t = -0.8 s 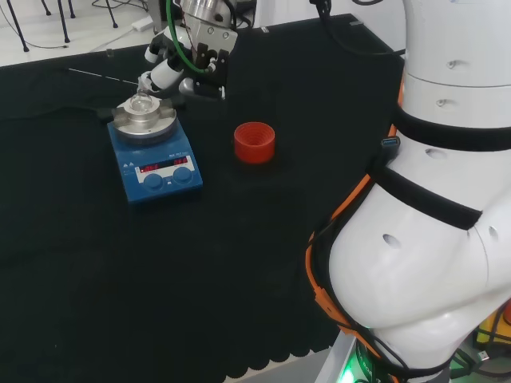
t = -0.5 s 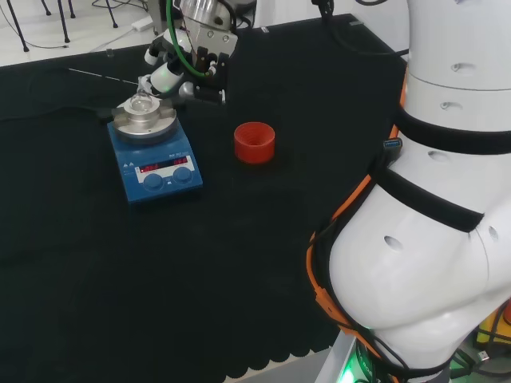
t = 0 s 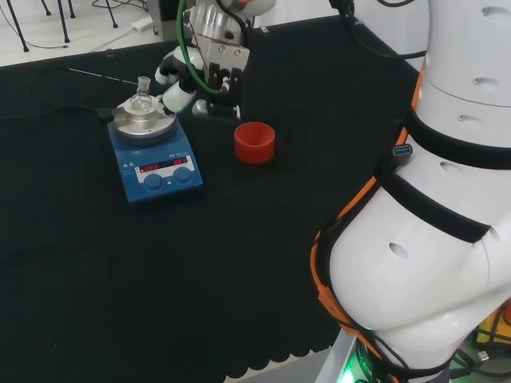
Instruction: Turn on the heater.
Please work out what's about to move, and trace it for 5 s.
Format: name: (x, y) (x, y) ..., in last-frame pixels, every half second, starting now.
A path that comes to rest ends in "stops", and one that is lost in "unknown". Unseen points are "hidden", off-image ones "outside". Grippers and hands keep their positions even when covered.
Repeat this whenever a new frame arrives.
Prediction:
robot's hand: (159, 91) (181, 129) (191, 139) (197, 140) (190, 148) (176, 154) (175, 159) (178, 161) (181, 162) stops

